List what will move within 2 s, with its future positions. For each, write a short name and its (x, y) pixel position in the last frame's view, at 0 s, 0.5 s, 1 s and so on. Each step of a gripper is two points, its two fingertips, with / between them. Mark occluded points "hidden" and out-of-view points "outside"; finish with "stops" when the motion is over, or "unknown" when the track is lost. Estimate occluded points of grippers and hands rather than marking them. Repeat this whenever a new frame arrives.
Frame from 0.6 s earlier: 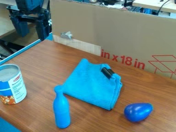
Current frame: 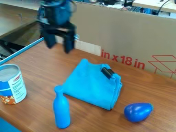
folded blue cloth: (94, 84) (92, 83) (82, 80) (72, 77) (61, 74)
black robot gripper: (50, 48)/(68, 53) (74, 68)/(89, 76) (65, 71)/(80, 79) (56, 74)/(71, 81) (47, 77)/(61, 84)

